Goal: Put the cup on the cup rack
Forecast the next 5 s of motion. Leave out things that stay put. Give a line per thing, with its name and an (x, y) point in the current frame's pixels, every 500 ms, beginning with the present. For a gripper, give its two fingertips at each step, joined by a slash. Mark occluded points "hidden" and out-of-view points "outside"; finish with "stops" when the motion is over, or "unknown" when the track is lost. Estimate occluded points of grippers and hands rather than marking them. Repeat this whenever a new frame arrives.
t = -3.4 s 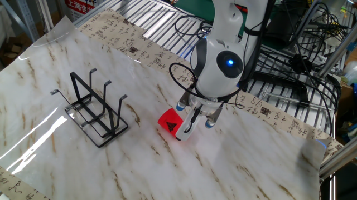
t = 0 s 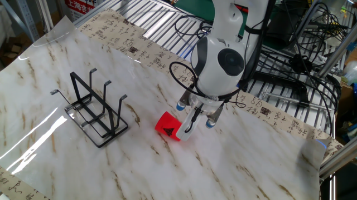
gripper: (190, 121)/(180, 138) (185, 130)/(185, 130) (183, 130)/(183, 130) (184, 130)/(184, 130) (184, 130)/(184, 130) (184, 130)/(184, 130) (184, 130)/(184, 130) (182, 120)/(176, 139) (174, 121)/(171, 142) (172, 121)/(170, 142) (174, 121)/(168, 141)

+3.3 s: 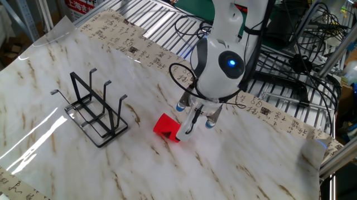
gripper: (184, 130)/(184, 130) (180, 120)/(175, 140) (172, 121)/(171, 142) (172, 121)/(169, 142) (174, 122)/(168, 142) (176, 122)/(168, 142) (177, 122)/(169, 141) stops

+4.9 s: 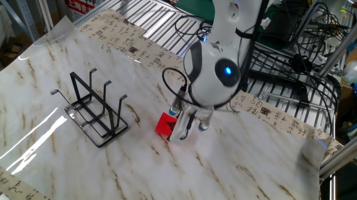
red plastic cup: (171, 127) (170, 127) (170, 128) (170, 129) (170, 129) (170, 128) (169, 128) (168, 127) (166, 126) (161, 121) (156, 117)
gripper: (178, 120)/(169, 139) (177, 120)/(170, 140) (177, 119)/(170, 139) (177, 119)/(170, 139) (177, 119)/(170, 139) (177, 119)/(170, 139) (175, 123)/(171, 135) (173, 120)/(172, 133) (170, 119)/(171, 133) (163, 113)/(167, 127) (159, 107)/(165, 121)

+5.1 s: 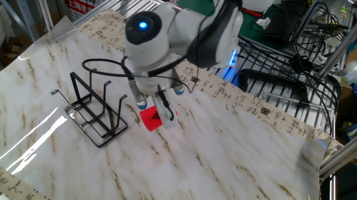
red plastic cup: (156, 117) (156, 114) (155, 111) (154, 107) (153, 104) (153, 104) (154, 105) (154, 105) (154, 102) (149, 95) (145, 91)
gripper: (159, 107)/(165, 121) (156, 103)/(163, 116) (157, 101)/(163, 115) (157, 98)/(161, 113) (155, 96)/(159, 111) (156, 96)/(159, 111) (157, 96)/(158, 111) (158, 96)/(157, 112) (159, 94)/(157, 109) (158, 90)/(155, 105) (149, 82)/(146, 96)

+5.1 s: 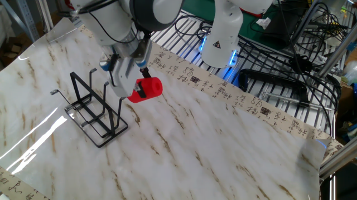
red plastic cup: (144, 90) (142, 91) (139, 94) (136, 94) (133, 95) (132, 95) (131, 97) (129, 98) (129, 101) stops
gripper: (149, 81)/(145, 95) (146, 82)/(142, 95) (144, 84)/(141, 98) (140, 85)/(138, 99) (135, 85)/(134, 99) (133, 86)/(133, 99) (131, 87)/(133, 100) (129, 88)/(131, 101) (128, 91)/(130, 104) stops

